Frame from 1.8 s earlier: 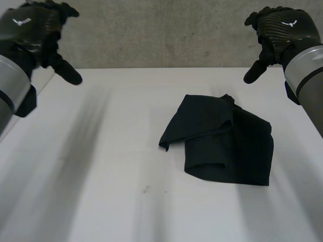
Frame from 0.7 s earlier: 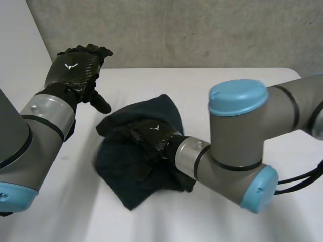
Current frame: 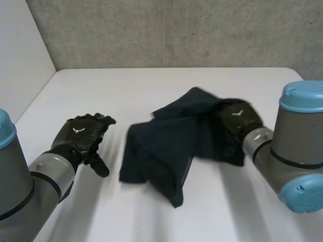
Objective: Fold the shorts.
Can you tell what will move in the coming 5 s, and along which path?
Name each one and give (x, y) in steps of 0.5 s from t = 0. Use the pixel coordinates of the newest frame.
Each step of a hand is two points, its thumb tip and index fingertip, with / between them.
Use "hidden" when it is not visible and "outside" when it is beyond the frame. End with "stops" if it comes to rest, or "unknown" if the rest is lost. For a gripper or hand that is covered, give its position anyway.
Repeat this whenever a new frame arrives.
dark shorts: (182, 141) (189, 144) (196, 147) (189, 121) (179, 98) (178, 107) (177, 116) (169, 101) (169, 64) (164, 67) (165, 116)
left robot hand: (106, 174)/(114, 122) (123, 160)/(132, 121) (140, 145)/(151, 121) (125, 103)/(134, 83) (107, 66)/(114, 47) (108, 75)/(115, 57) (109, 83)/(117, 66) (81, 54)/(90, 35) outside (96, 88)/(98, 76) (98, 137)/(102, 125)
right robot hand: (226, 154)/(216, 118) (219, 157)/(209, 128) (212, 161)/(202, 137) (222, 111)/(211, 91) (234, 64)/(223, 46) (240, 80)/(230, 62) (246, 97)/(237, 78) (251, 66)/(240, 46) outside (216, 89)/(209, 73) (224, 139)/(215, 123)

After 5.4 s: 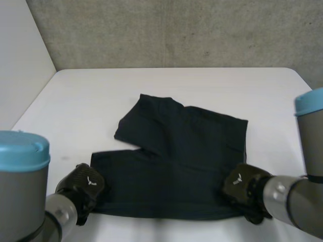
dark shorts: (174, 165) (180, 145) (184, 133) (182, 134) (183, 136) (182, 139) (188, 141) (201, 141) (199, 140) (175, 145) (171, 149)
left robot hand: (101, 202)/(107, 191) (132, 137)/(137, 121) (143, 112)/(149, 86) (125, 146)/(134, 102) (121, 143)/(129, 95) (117, 127)/(123, 77) (115, 120)/(118, 70) (120, 128)/(125, 79) (120, 130)/(125, 80) (119, 120)/(123, 70) (142, 128)/(152, 87)
right robot hand: (235, 206)/(224, 190) (232, 148)/(223, 129) (232, 126)/(225, 103) (238, 159)/(230, 129) (230, 145)/(221, 121) (202, 128)/(188, 104) (213, 143)/(196, 111) (265, 155)/(251, 123) (263, 124)/(251, 103) (156, 142)/(144, 124) (183, 147)/(168, 111)

